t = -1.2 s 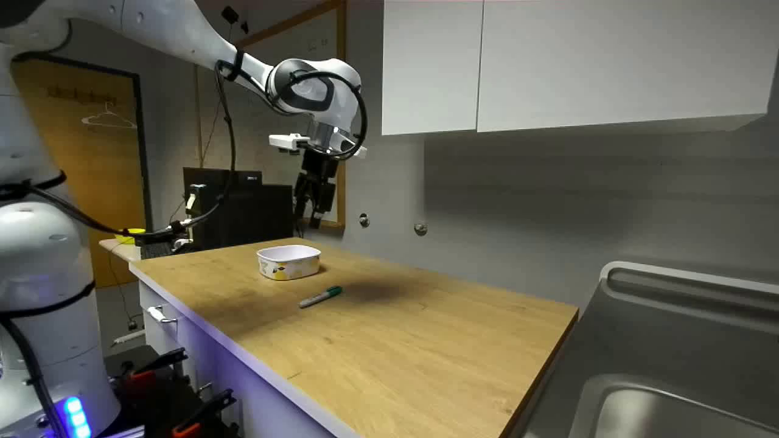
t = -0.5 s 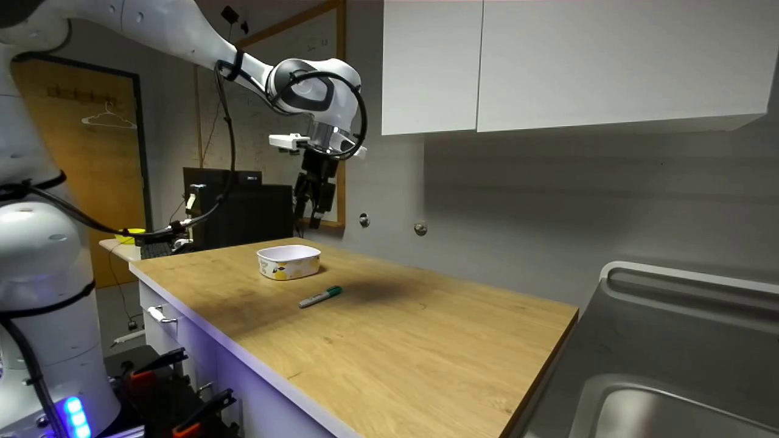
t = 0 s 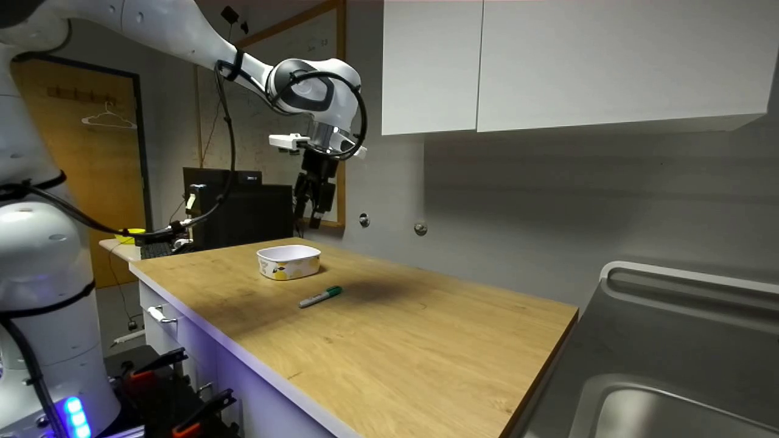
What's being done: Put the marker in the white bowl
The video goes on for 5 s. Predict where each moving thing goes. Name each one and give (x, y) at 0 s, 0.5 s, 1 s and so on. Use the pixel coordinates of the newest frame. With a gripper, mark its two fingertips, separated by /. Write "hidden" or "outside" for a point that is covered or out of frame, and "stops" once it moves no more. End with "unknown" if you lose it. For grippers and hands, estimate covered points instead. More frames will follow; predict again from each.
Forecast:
gripper: (313, 228)/(299, 218) (319, 238)/(303, 229) (322, 265)/(302, 260) (305, 296)/(283, 290) (299, 304)/(276, 297) (311, 298)/(287, 291) (323, 290)/(300, 283) (323, 301)/(300, 292) (324, 300)/(310, 295) stops

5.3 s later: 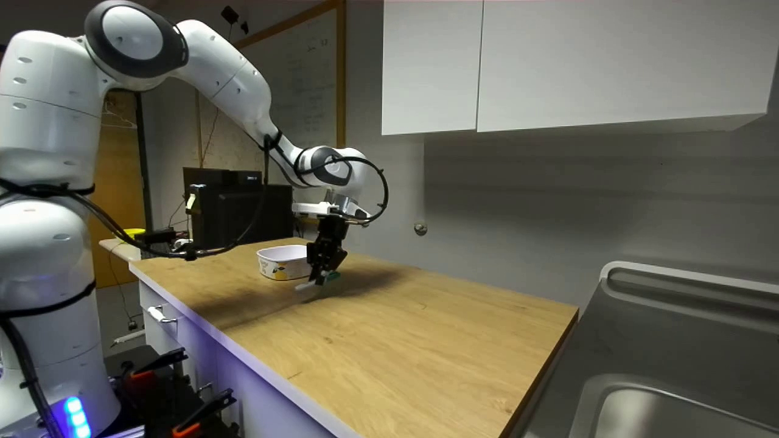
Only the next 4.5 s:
green-capped marker: (318, 281) (296, 262) (274, 246) (257, 245) (255, 239) (272, 235) (283, 243) (284, 254) hidden hidden
gripper: (319, 284)/(314, 282) (303, 260)/(297, 259) (278, 245)/(273, 245) (260, 244)/(255, 245) (258, 237)/(252, 238) (274, 233)/(269, 234) (287, 242)/(282, 244) (290, 252)/(281, 254) (295, 246)/(275, 250) (295, 239)/(274, 243)

